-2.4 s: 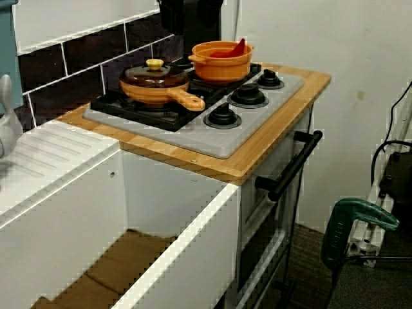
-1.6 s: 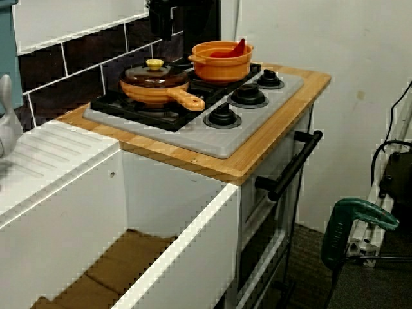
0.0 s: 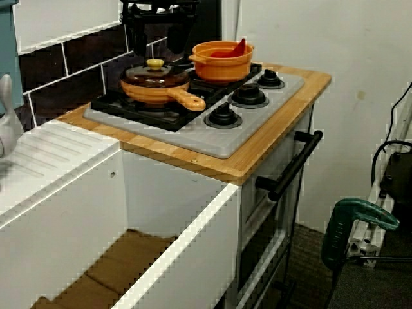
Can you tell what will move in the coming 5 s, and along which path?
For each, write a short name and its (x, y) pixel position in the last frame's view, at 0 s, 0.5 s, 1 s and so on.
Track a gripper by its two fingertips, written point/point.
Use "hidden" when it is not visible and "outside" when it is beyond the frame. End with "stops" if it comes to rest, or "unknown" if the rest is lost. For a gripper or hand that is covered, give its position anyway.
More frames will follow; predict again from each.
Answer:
glass lid with yellow knob: (155, 74) (155, 74) (160, 68) (172, 54) (184, 40) (198, 23) (215, 12) (221, 26) (228, 40) (232, 52) (233, 64)
red chili pepper: (229, 52) (229, 52) (229, 52) (229, 52) (229, 52) (229, 52) (228, 53) (226, 54) (225, 55) (223, 56) (221, 56)
black robot gripper: (140, 55)/(176, 53) (138, 64)/(173, 62) (142, 64)/(176, 61) (157, 49)/(185, 46) (172, 34)/(195, 31) (189, 17)/(208, 14) (205, 6)/(225, 5) (212, 20)/(231, 18) (219, 34)/(237, 31) (214, 37)/(235, 33) (201, 32)/(228, 27)

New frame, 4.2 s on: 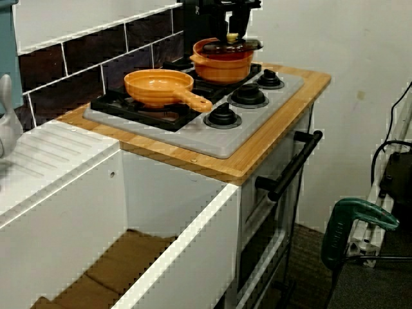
glass lid with yellow knob: (231, 45) (232, 57) (233, 69) (234, 79) stops
orange frying pan: (164, 89) (161, 90) (158, 91) stops
black robot gripper: (221, 40)/(239, 37) (209, 35)/(232, 31) (196, 30)/(225, 25) (186, 26)/(219, 21) (185, 30)/(218, 24) (195, 26)/(229, 19) (206, 29)/(240, 20) (219, 41)/(251, 29) (231, 58)/(262, 45) (240, 72)/(270, 59) (242, 80)/(269, 66)

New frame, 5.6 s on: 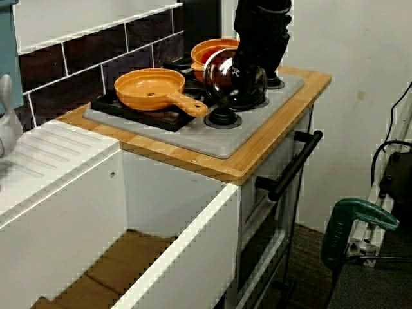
black robot gripper: (243, 88)/(268, 75) (240, 91)/(264, 75) (238, 94)/(261, 76) (240, 91)/(267, 75) (242, 88)/(273, 75) (240, 83)/(274, 76) (234, 78)/(270, 76) (229, 71)/(265, 72) (224, 64)/(260, 67) (221, 64)/(257, 68) (220, 67)/(256, 71)

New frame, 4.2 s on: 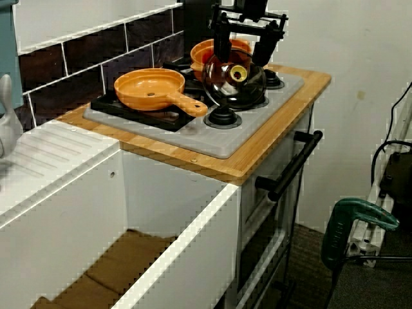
glass lid with yellow knob: (234, 79) (232, 79) (231, 79) (229, 79) (228, 78) (227, 76) (224, 72) (215, 58) (200, 38) (181, 36) (163, 34)
black robot gripper: (222, 62)/(258, 66) (220, 65)/(257, 69) (219, 69)/(255, 73) (217, 72)/(254, 77) (221, 75)/(249, 78) (224, 76)/(245, 78) (222, 72)/(243, 72) (213, 58)/(234, 58) (199, 39)/(220, 39) (180, 36)/(202, 37) (162, 33)/(183, 35)

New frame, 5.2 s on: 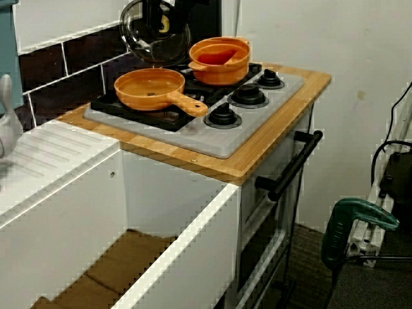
glass lid with yellow knob: (155, 33) (153, 41) (151, 49) (134, 68) (106, 93) (106, 94) stops
orange frying pan: (156, 91) (156, 91) (156, 91) (157, 95) (158, 100) (149, 149) (141, 197) (133, 245) (131, 254) stops
black robot gripper: (154, 32)/(176, 34) (151, 40)/(173, 43) (148, 49)/(170, 51) (144, 53)/(173, 56) (140, 53)/(181, 58) (144, 56)/(185, 59) (149, 58)/(189, 59) (154, 60)/(193, 60) (170, 49)/(206, 47) (189, 34)/(222, 30) (196, 30)/(227, 24)

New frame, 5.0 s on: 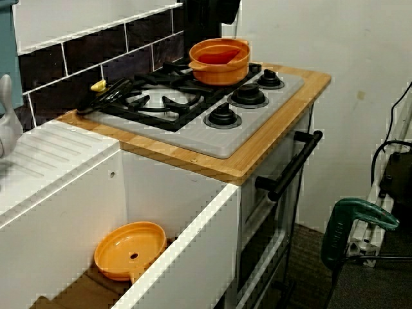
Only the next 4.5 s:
red chili pepper: (218, 58) (218, 58) (218, 58) (219, 58) (225, 57) (231, 56) (223, 40) (211, 20) (201, 13) (194, 10)
black robot gripper: (196, 30)/(227, 24) (198, 39)/(227, 33) (200, 48)/(226, 42) (203, 56)/(226, 50) (205, 61)/(226, 54) (207, 66)/(226, 57) (199, 53)/(217, 44) (188, 36)/(205, 27) (177, 31)/(194, 22) (167, 29)/(185, 20)

